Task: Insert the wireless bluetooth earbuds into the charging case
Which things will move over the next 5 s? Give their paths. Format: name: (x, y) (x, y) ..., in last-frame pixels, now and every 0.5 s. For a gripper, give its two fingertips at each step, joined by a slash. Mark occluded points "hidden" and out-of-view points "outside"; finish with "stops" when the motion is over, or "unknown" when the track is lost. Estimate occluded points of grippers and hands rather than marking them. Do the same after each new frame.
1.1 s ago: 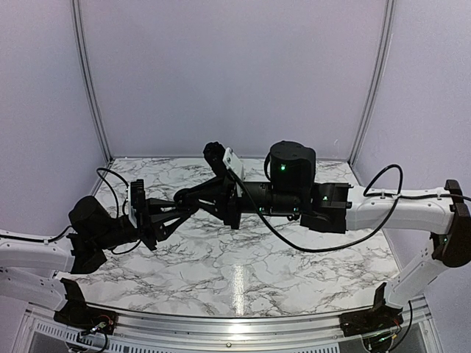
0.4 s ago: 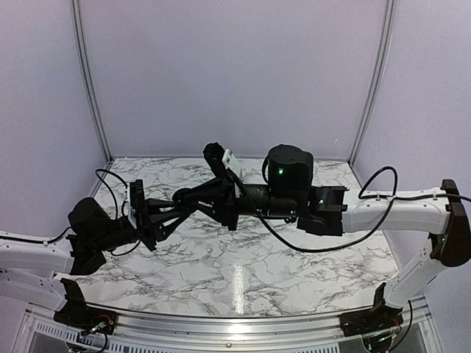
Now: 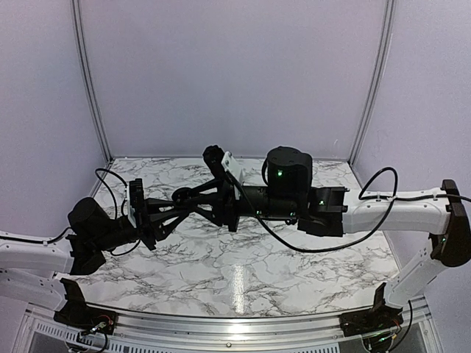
round black charging case: (184, 200) (184, 201) (187, 204) (190, 208) (193, 211) (196, 213) (201, 204) (208, 204) hidden hidden (215, 209)
robot's left gripper: (185, 205)/(187, 212) (185, 205)/(187, 213) (188, 209)/(189, 216) (192, 213)/(193, 221) (195, 213)/(196, 221) (196, 212)/(197, 220) (201, 204)/(202, 208) (208, 209)/(208, 211) (213, 212)/(214, 213) (214, 210)/(215, 213) (177, 186)/(191, 192)
robot's right gripper: (186, 203)/(191, 193) (193, 201)/(200, 187) (197, 202)/(203, 188) (204, 215)/(209, 191) (202, 228)/(203, 204) (203, 230)/(202, 207) (215, 226)/(219, 190) (214, 222)/(218, 189) (212, 219)/(215, 194) (213, 217)/(217, 195) (215, 214)/(219, 195)

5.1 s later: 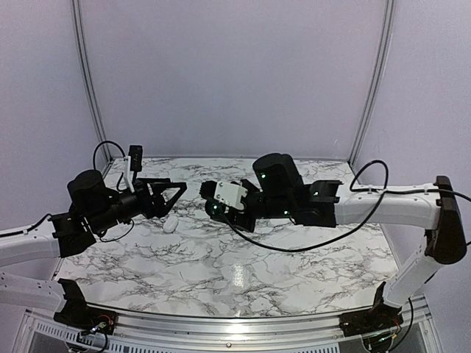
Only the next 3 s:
round black charging case: (215, 209) (192, 227) (190, 229) (193, 228) stops
robot's left gripper: (169, 181)/(185, 186) (133, 180)/(156, 175) (128, 191)/(152, 185) (133, 196)/(157, 190) (139, 190)/(163, 185) (142, 174)/(167, 169) (149, 205)/(172, 202)
robot's right gripper: (212, 218)/(216, 200) (189, 239)/(192, 226) (192, 235)/(195, 224) (192, 236)/(195, 225) (193, 223)/(201, 201) (250, 157)/(271, 145) (289, 188)/(314, 184)

